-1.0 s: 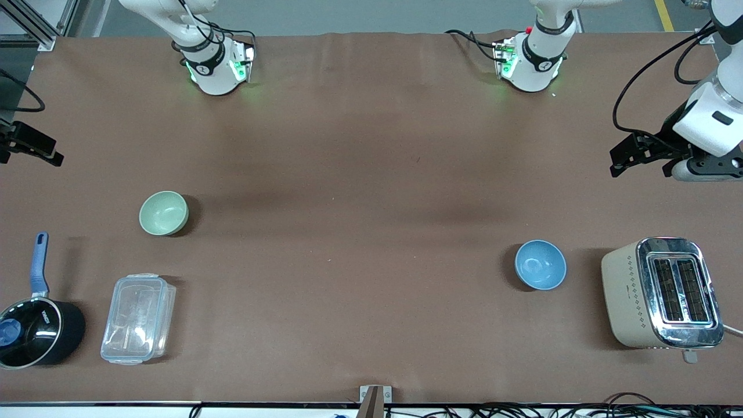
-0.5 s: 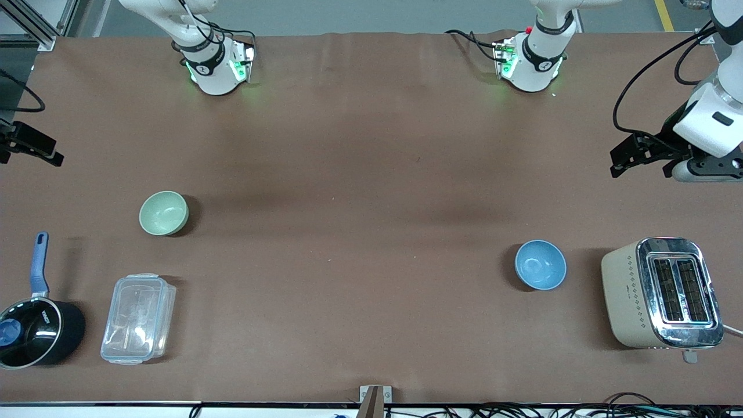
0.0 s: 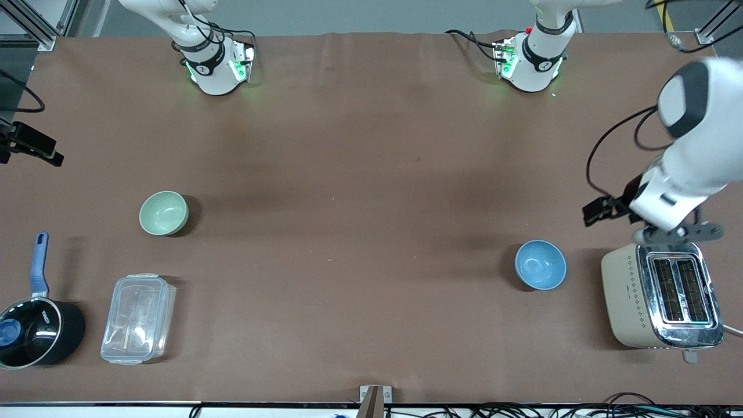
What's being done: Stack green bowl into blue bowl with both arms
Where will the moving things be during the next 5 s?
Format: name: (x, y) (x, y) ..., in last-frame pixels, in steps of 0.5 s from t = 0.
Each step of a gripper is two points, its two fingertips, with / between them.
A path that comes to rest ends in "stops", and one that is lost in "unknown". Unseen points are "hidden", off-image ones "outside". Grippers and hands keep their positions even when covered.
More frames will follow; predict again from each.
green bowl: (164, 214) (164, 214) (164, 214) (164, 214) (164, 214) (164, 214) (179, 214) (229, 203) (293, 189) (339, 189) (359, 198)
blue bowl: (540, 265) (539, 265) (529, 262) (518, 259) (428, 225) (367, 207) (358, 209) stops
robot's left gripper: (586, 224)/(627, 221) (558, 266)/(590, 262) (551, 265)/(565, 263) (542, 258)/(543, 258) (449, 219)/(451, 218) (384, 200)/(385, 200) (371, 208)/(384, 206) (437, 237)/(473, 225) (566, 212)/(613, 201) (618, 167)/(670, 163) (617, 149)/(666, 147)
robot's right gripper: (10, 159)/(59, 162) (21, 178)/(65, 181) (76, 211)/(108, 210) (115, 227)/(139, 223) (132, 227)/(153, 222) (151, 219)/(159, 218) (153, 220)/(154, 220) (189, 211)/(190, 210) (281, 186)/(283, 186) (321, 190)/(323, 190) (340, 197)/(341, 197)

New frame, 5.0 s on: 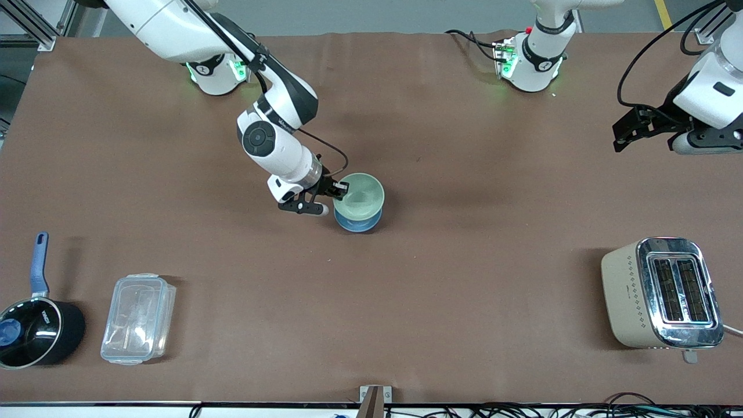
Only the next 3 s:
robot's left gripper: (617, 148)/(667, 147) (608, 149)/(657, 149) stops
robot's right gripper: (339, 197)/(341, 197) (342, 201)/(345, 202) (337, 202)/(352, 205) (309, 196)/(337, 202) (206, 192)/(242, 198) (81, 180)/(123, 184) (13, 140)/(61, 145)

